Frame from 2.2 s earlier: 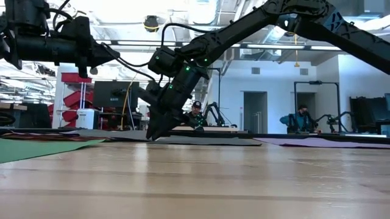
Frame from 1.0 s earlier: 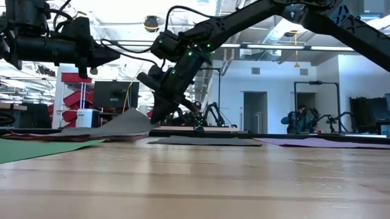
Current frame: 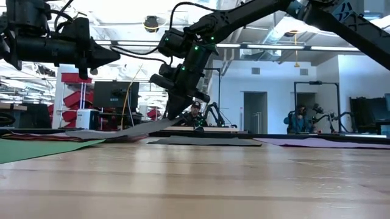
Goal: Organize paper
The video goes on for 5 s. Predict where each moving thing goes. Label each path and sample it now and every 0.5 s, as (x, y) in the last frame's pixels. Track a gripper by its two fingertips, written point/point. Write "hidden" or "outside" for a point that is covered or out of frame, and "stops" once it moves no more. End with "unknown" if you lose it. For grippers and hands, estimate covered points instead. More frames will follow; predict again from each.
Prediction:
gray paper sheet: (129, 131) (133, 133) (136, 132) (139, 132) (147, 132) (164, 134) (178, 138) (185, 141) (191, 142) stops
left gripper: (121, 56)/(119, 58) (121, 57)/(119, 59) (121, 57)/(119, 59) (121, 57)/(119, 59) (121, 57)/(119, 59) (121, 57)/(119, 59) (121, 57)/(119, 59) (121, 56)/(119, 58) (120, 47)/(119, 49) (129, 56)/(127, 58) (140, 70)/(138, 72)
right gripper: (169, 119)/(171, 119) (177, 123)/(180, 123) (180, 119)/(182, 119) (181, 118)/(184, 118) (190, 117)/(193, 117) (209, 117)/(211, 117) (221, 122)/(224, 122) (233, 133)/(236, 133) (242, 135)/(246, 135) (234, 125)/(237, 126) (221, 113)/(225, 114)

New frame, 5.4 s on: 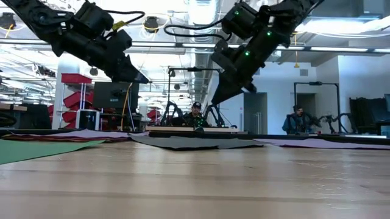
left gripper: (149, 82)/(147, 83) (146, 102)/(144, 103) (143, 123)/(141, 124) (142, 138)/(140, 138) (149, 130)/(147, 130) (147, 133)/(145, 133) (152, 138)/(149, 138) (163, 130)/(160, 130) (155, 132)/(152, 132) (154, 134)/(152, 134) (156, 137)/(154, 137)
right gripper: (211, 103)/(214, 104) (216, 108)/(219, 109) (220, 112)/(223, 114) (224, 116)/(226, 118) (225, 117)/(227, 119) (226, 118)/(229, 120) stops

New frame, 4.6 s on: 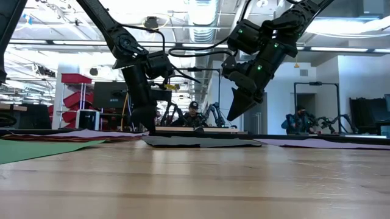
left gripper: (155, 134)/(152, 134) (157, 138)/(154, 138) (162, 137)/(159, 137) (160, 136)/(157, 136) (152, 139)/(149, 139) (160, 137)/(157, 137) (167, 135)/(165, 135) (173, 127)/(170, 127) (184, 107)/(182, 108) (186, 101)/(183, 102) (184, 114)/(181, 116)
right gripper: (227, 119)/(230, 120) (227, 119)/(230, 120) (227, 119)/(229, 120) (227, 119)/(230, 121) (228, 120)/(230, 121) (230, 115)/(233, 117) (236, 111)/(239, 112) (241, 111)/(244, 112) (241, 104)/(244, 106) (253, 99)/(256, 101) (260, 96)/(263, 98)

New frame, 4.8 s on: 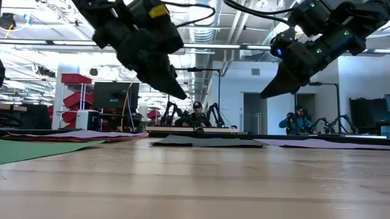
left gripper: (186, 97)/(184, 99) (180, 140)/(176, 142) (182, 144)/(178, 145) (188, 135)/(185, 136) (195, 125)/(192, 127) (188, 119)/(185, 120) (176, 111)/(174, 112) (144, 113)/(141, 115) (119, 120)/(115, 122) (109, 129)/(103, 130) (99, 138)/(92, 139)
right gripper: (260, 96)/(263, 98) (261, 97)/(263, 99) (261, 98)/(264, 100) (264, 113)/(267, 115) (268, 127)/(271, 129) (261, 136)/(265, 137) (256, 141)/(261, 142) stops

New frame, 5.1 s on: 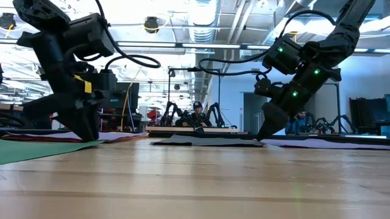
purple paper sheet: (85, 136) (88, 134) (98, 131) (109, 128) (119, 126) (123, 125) (128, 124) (128, 121) (125, 121) (124, 118) (126, 110)
left gripper: (97, 141)/(89, 142) (100, 133)/(95, 134) (110, 121)/(107, 122) (122, 113)/(119, 114) (131, 108)/(128, 109) (136, 105)/(133, 107) (140, 103)/(137, 104) (146, 91)/(143, 93) (148, 62)/(146, 65) (137, 55)/(135, 58) (130, 56)/(128, 58)
right gripper: (256, 139)/(259, 141) (256, 139)/(259, 141) (249, 131)/(252, 133) (204, 86)/(207, 89) (174, 101)/(178, 105) (162, 105)/(166, 109) (151, 110)/(155, 112) (149, 108)/(152, 111) (149, 108)/(152, 111) (149, 104)/(151, 106) (156, 86)/(158, 89)

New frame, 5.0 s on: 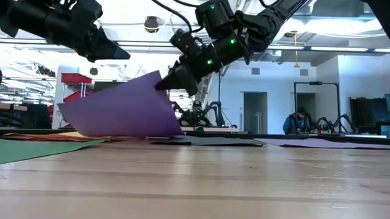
purple paper sheet: (125, 110) (140, 104) (156, 98) (181, 92) (201, 85) (228, 77) (258, 83) (287, 89) (314, 96) (323, 101) (322, 108)
left gripper: (130, 56)/(129, 58) (127, 50)/(125, 53) (123, 45)/(122, 48) (122, 46)/(121, 49) (122, 47)/(121, 49) stops
right gripper: (155, 87)/(157, 89) (169, 75)/(171, 78) (184, 63)/(186, 66) (205, 52)/(207, 55) (225, 40)/(227, 42) (251, 22)/(254, 25) (273, 27)/(275, 29) (294, 32)/(297, 33) (313, 38)/(315, 39) (313, 49)/(317, 50) (307, 62)/(309, 64)

